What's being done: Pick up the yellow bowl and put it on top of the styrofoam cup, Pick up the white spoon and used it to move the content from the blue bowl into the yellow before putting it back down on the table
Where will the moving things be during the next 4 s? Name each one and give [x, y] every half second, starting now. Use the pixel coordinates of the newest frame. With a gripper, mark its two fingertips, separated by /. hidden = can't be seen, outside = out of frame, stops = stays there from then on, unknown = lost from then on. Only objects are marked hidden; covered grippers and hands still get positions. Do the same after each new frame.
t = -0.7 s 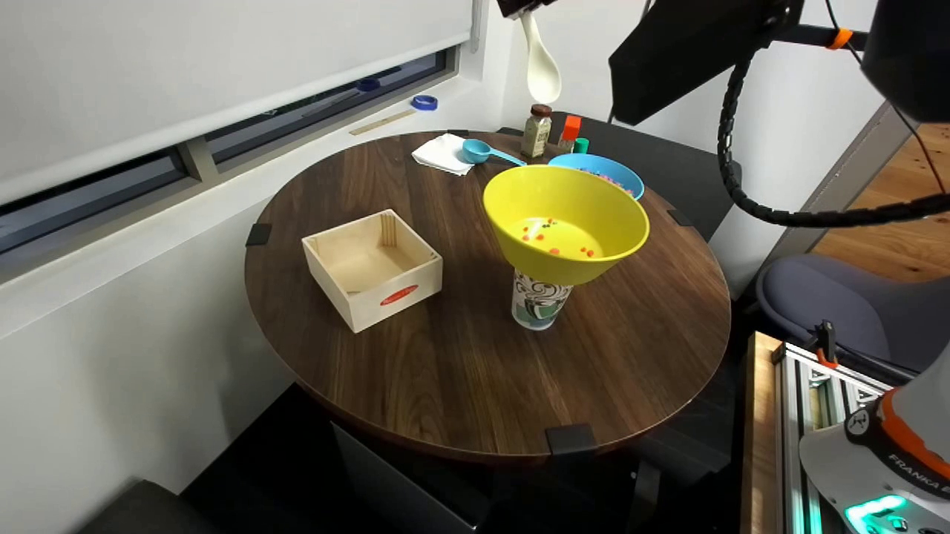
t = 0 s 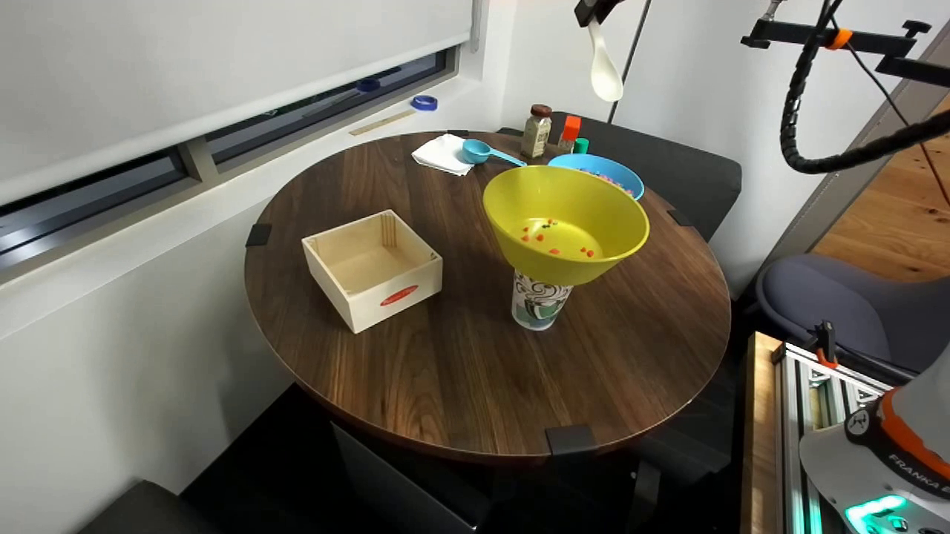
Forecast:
white spoon: [603, 65] [635, 121] [667, 177] [691, 229] [692, 267] [683, 280] [675, 291] stops
gripper: [593, 15]/[583, 16] [629, 75]/[621, 74] [660, 155]/[652, 155] [681, 213]/[672, 214] [681, 254]/[673, 254] [674, 271]/[667, 271] [680, 268]/[662, 268] [708, 233]/[660, 235] [777, 161]/[717, 166]

